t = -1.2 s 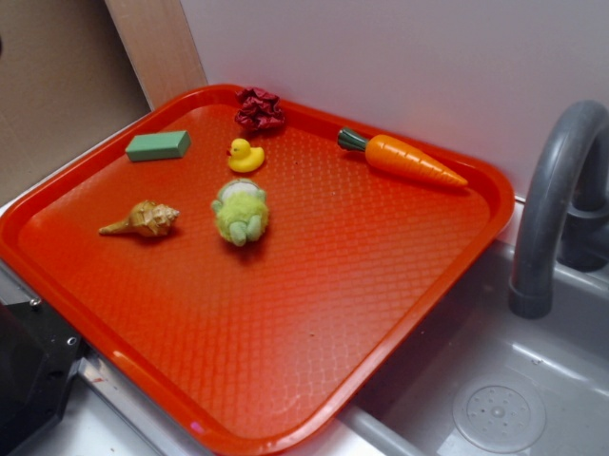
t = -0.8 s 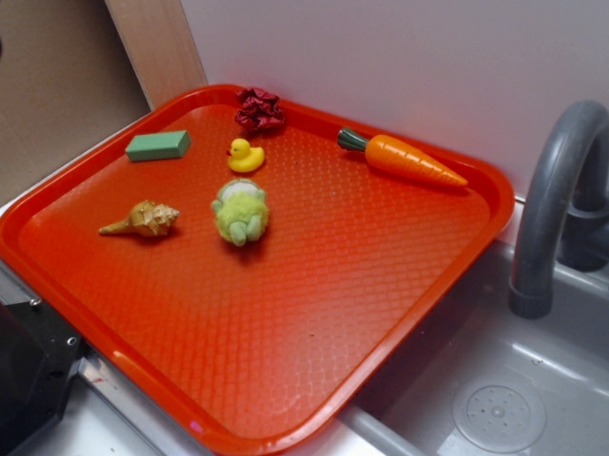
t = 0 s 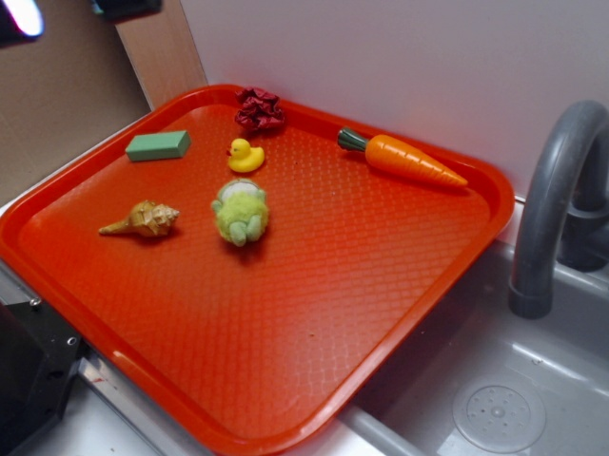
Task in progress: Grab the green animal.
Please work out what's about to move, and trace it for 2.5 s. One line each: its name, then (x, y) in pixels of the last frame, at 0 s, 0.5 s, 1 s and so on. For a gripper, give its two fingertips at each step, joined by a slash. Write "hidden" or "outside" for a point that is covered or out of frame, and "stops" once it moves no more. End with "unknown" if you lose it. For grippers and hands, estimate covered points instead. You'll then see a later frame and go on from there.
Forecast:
green plush animal: (241, 212) (242, 211) (246, 209) (250, 206) (198, 112) (146, 19)
black robot gripper: (34, 39)/(105, 19) (132, 122)/(199, 104) (177, 169)/(235, 154) (221, 216)/(270, 205) (178, 133)/(225, 129) (126, 40)/(173, 43)

